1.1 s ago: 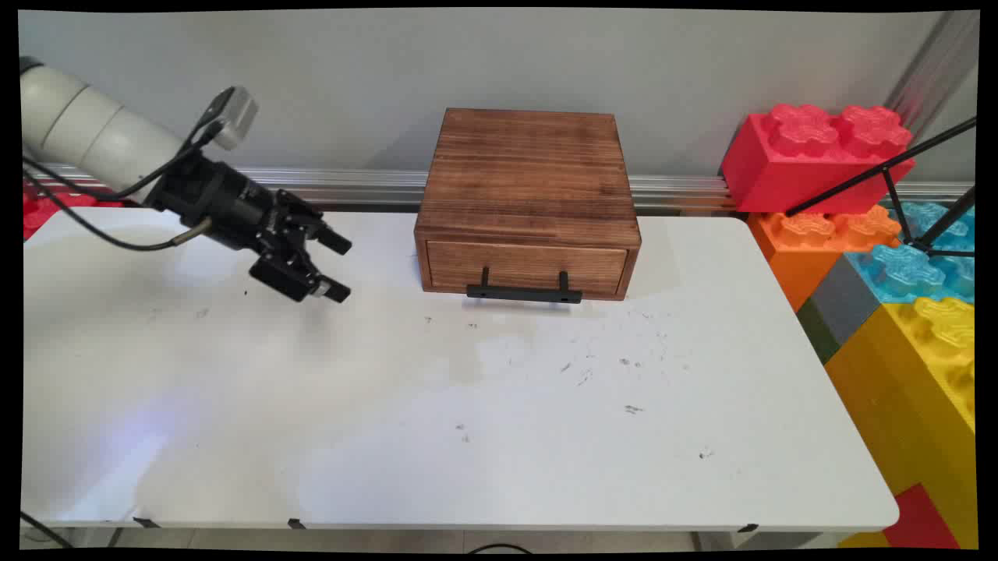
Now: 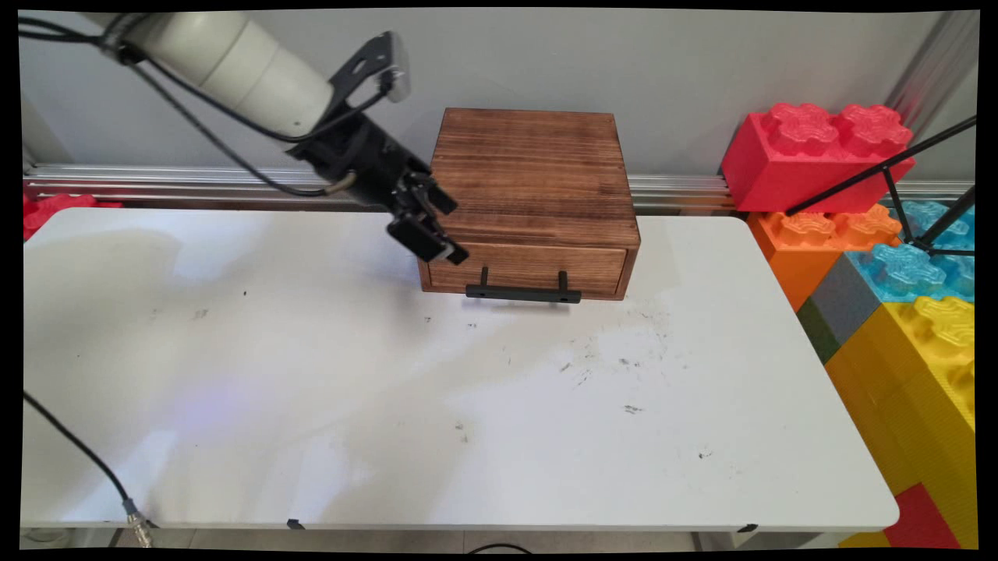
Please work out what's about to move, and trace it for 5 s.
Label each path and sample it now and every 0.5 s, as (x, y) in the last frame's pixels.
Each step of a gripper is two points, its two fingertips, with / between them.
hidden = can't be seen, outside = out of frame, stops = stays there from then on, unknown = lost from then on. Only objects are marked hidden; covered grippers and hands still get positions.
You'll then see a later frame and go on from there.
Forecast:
black robot gripper: (463, 257)/(454, 207) (495, 258)/(485, 204) (510, 269)/(504, 214) (520, 288)/(515, 232) (521, 305)/(518, 249) (523, 319)/(520, 263) (524, 328)/(521, 273) (524, 333)/(521, 278) (526, 337)/(523, 283) (528, 342)/(525, 287) (528, 356)/(525, 298)

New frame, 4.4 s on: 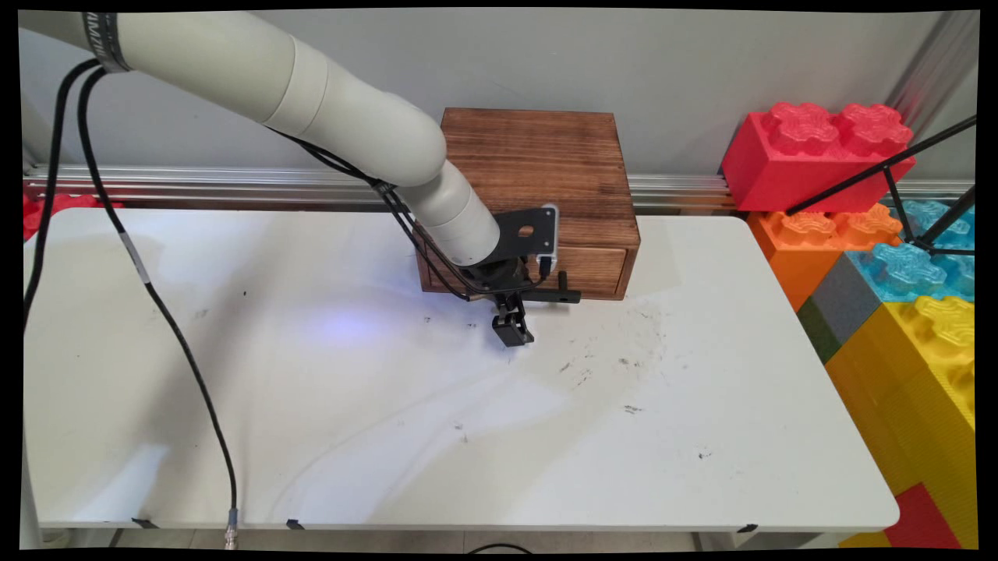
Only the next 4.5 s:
wooden drawer with black handle: (527, 217) (527, 222) (527, 227) (527, 245) (527, 263) (527, 280) (527, 297) (527, 309) (527, 317) (527, 325)
blue snack packet: hidden hidden hidden (516, 254) (516, 263) (515, 280) (513, 297) (513, 308) (512, 316) (512, 324)
black robot gripper: (529, 340)/(526, 285) (528, 353)/(525, 296) (527, 366)/(524, 307) (527, 394)/(524, 332) (526, 423)/(523, 357) (525, 451)/(522, 382) (524, 480)/(521, 406) (523, 498)/(519, 423) (520, 511)/(517, 435) (518, 523)/(515, 446)

